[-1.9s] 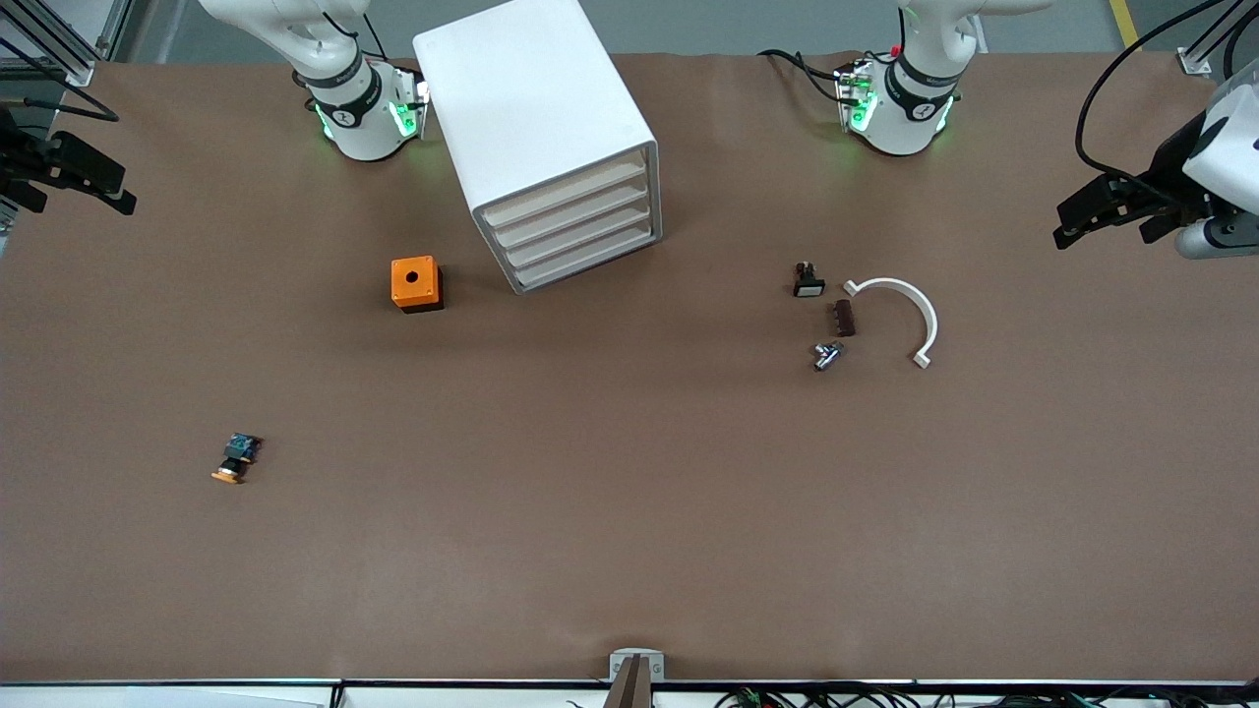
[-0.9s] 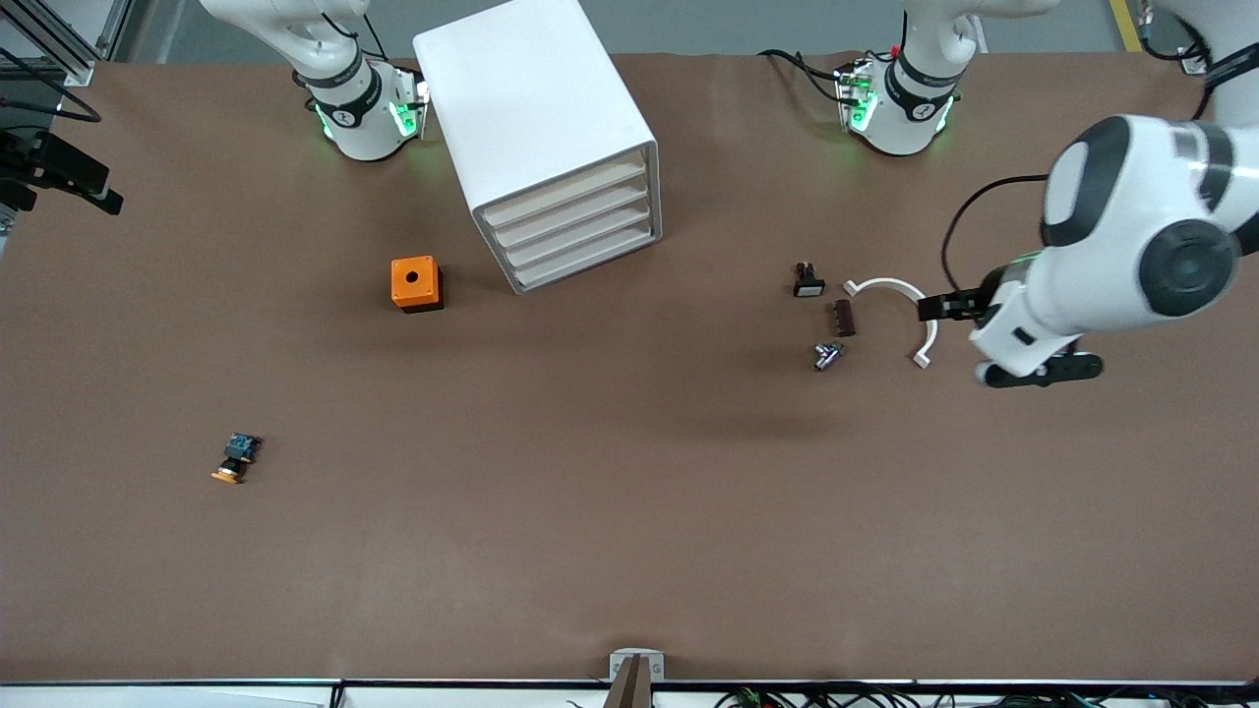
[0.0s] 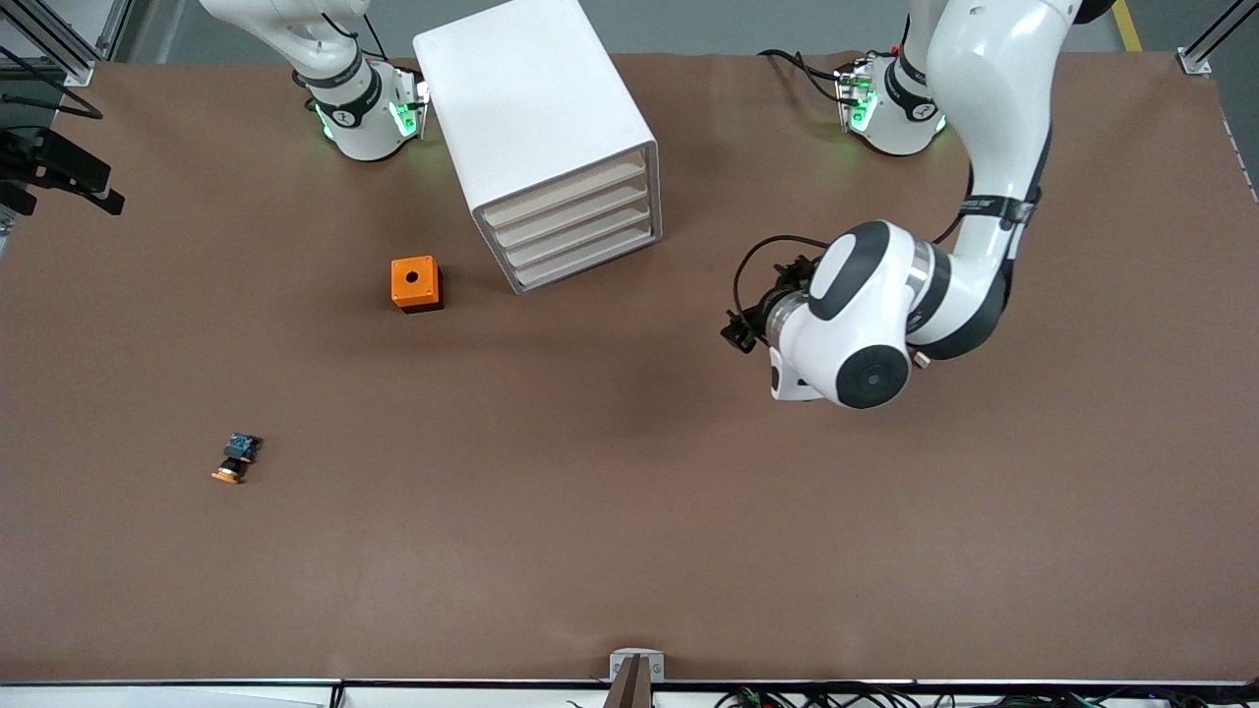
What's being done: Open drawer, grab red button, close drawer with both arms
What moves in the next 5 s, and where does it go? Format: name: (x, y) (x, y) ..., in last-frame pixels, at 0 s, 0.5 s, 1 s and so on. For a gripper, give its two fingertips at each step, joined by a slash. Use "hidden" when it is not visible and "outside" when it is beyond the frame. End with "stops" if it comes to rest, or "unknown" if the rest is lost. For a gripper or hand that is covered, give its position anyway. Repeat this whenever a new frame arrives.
white drawer: (543, 146) (543, 146) (543, 146) (543, 146) (543, 146) (543, 146) (546, 153) (559, 180) (576, 215) (591, 244) (592, 255)
red push button: hidden hidden hidden hidden hidden hidden hidden hidden (592, 226) (609, 255) (610, 267)
robot's left gripper: (731, 312)/(774, 269) (679, 301)/(700, 251) (641, 278)/(651, 232) (619, 254)/(624, 221) (613, 224)/(614, 198) (609, 199)/(610, 179) (607, 187)/(607, 178) (621, 210)/(621, 207) (639, 241)/(639, 238) (656, 268)/(656, 265) (665, 287)/(667, 274)
robot's right gripper: (37, 208)/(119, 207) (37, 208)/(119, 207) (37, 208)/(120, 207) (37, 208)/(120, 207) (30, 207)/(114, 206) (66, 246)/(144, 246) (113, 307)/(183, 303) (171, 292)/(238, 308) (297, 274)/(358, 305) (392, 269)/(447, 302) (497, 243)/(548, 276)

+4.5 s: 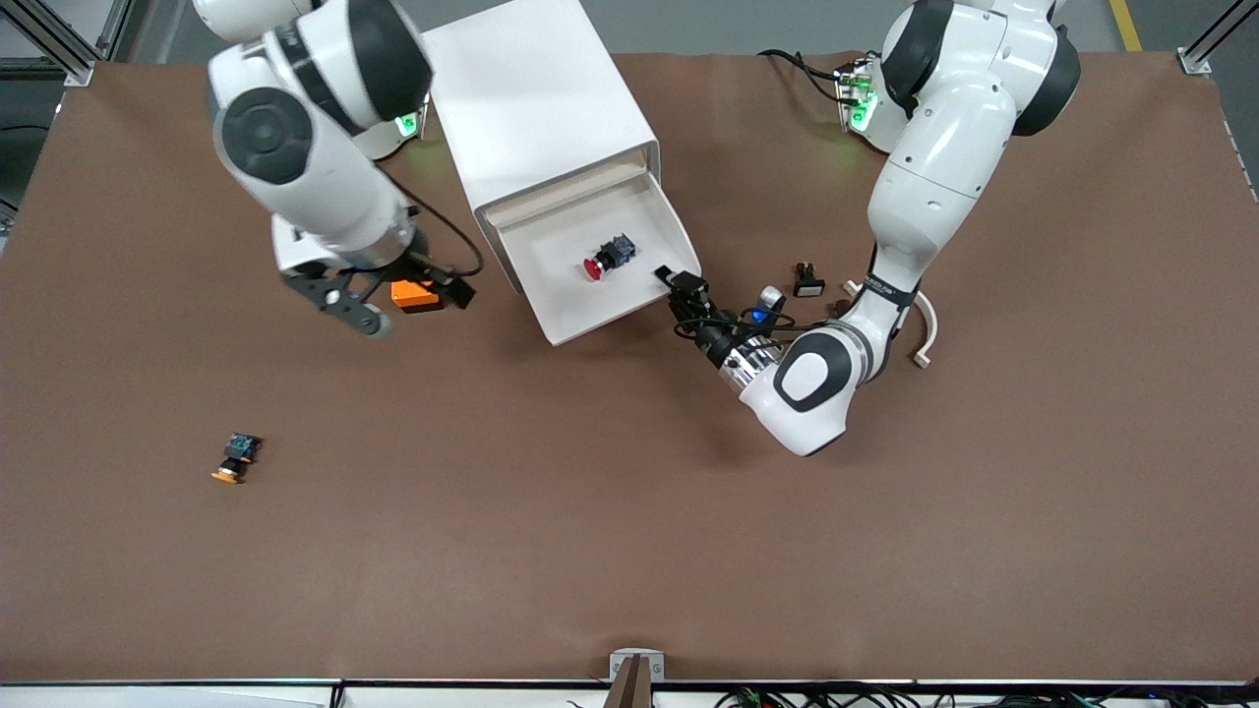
red push button: (610, 258) (610, 267) (610, 267) (610, 268) (606, 270) (601, 272) (567, 286) (410, 355) (314, 414) (284, 450) (285, 462)
robot's left gripper: (657, 270)/(657, 267) (664, 288)/(666, 274) (661, 319)/(675, 278) (665, 330)/(695, 282) (691, 339)/(734, 298) (704, 375)/(753, 342) (679, 392)/(728, 364) (672, 396)/(718, 366) (664, 394)/(709, 362) (631, 365)/(676, 333) (614, 347)/(661, 318)
robot's right gripper: (402, 267)/(457, 299) (503, 243)/(554, 277) (573, 244)/(620, 276) (588, 247)/(633, 278) (592, 252)/(632, 280) (600, 262)/(621, 276) (560, 277)/(584, 291) (399, 342)/(427, 353) (301, 410)/(328, 415) (273, 444)/(297, 446) (282, 459)/(306, 459)

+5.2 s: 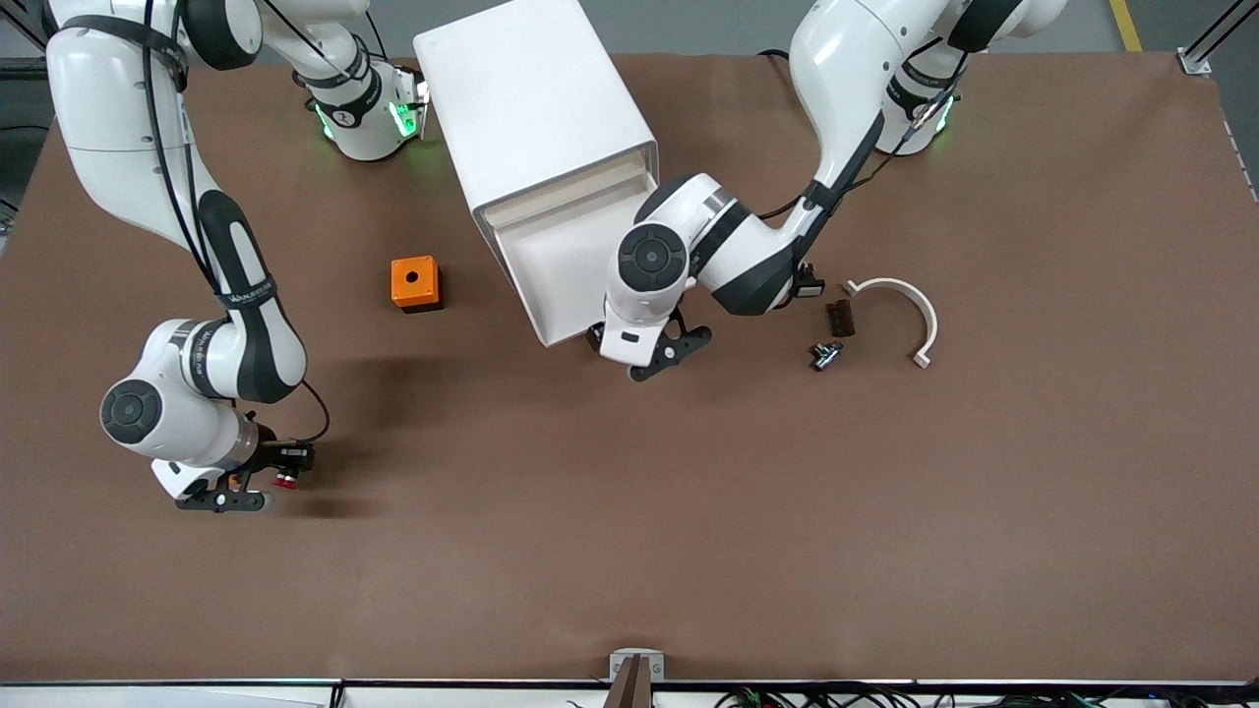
white drawer: (588, 248) (578, 225) (567, 203) (559, 183) (551, 164) (547, 154) stops
robot's left gripper: (607, 337)/(654, 310) (588, 315)/(636, 290) (567, 288)/(617, 267) (557, 270)/(607, 251) (551, 255)/(601, 238) (546, 245)/(595, 227) (544, 241)/(593, 223) (549, 253)/(598, 233) (595, 324)/(642, 294) (634, 360)/(677, 324) (677, 376)/(721, 336)
robot's right gripper: (281, 463)/(305, 464) (279, 467)/(304, 467) (284, 465)/(308, 464) (264, 468)/(316, 465) (237, 449)/(294, 448) (175, 366)/(242, 368) (112, 310)/(185, 311) (64, 309)/(138, 311) (39, 269)/(115, 273) (16, 251)/(97, 253) (25, 235)/(105, 236)

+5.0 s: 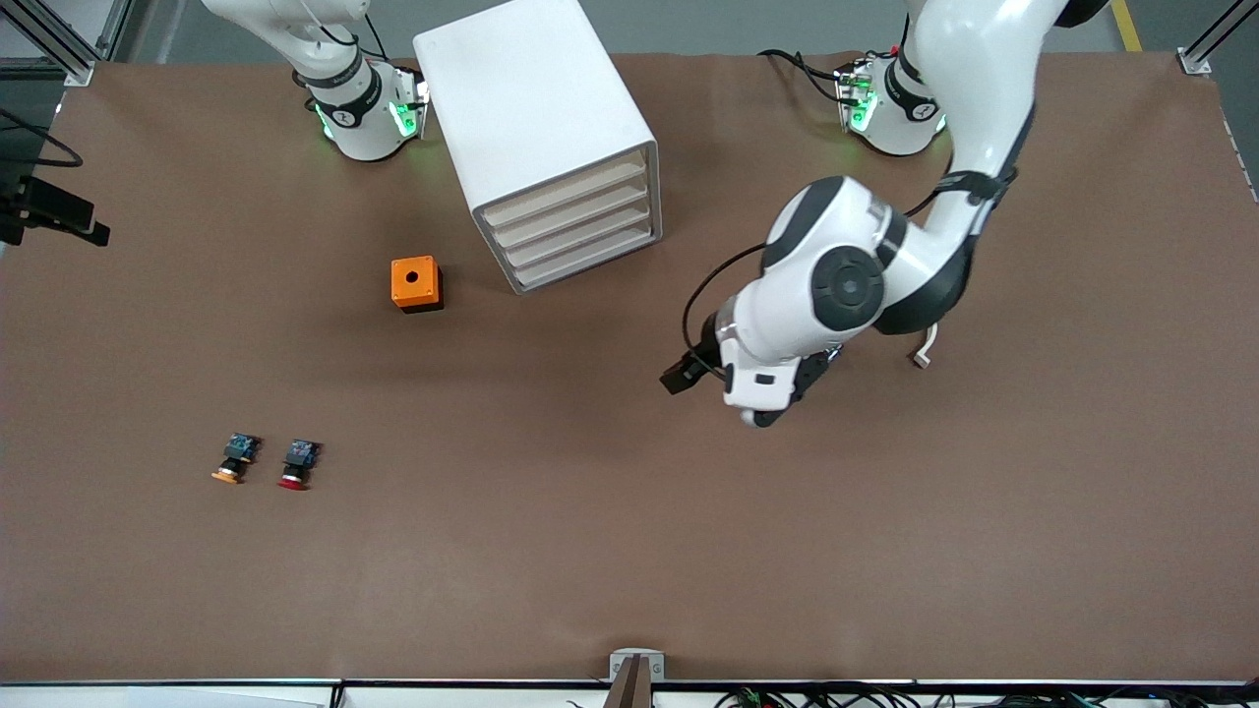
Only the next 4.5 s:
robot's left gripper: (670, 376)/(714, 336) (795, 310)/(857, 286) (946, 274)/(1015, 266) (970, 272)/(1037, 266) (974, 263)/(1040, 258) (982, 267)/(1047, 261) (1031, 261)/(1103, 254) (1071, 266)/(1150, 258) (1075, 266)/(1158, 263) unknown
robot's right gripper: (24, 238)/(105, 238) (31, 214)/(109, 217) (35, 211)/(113, 215) (29, 212)/(108, 214) (39, 209)/(119, 209) stops

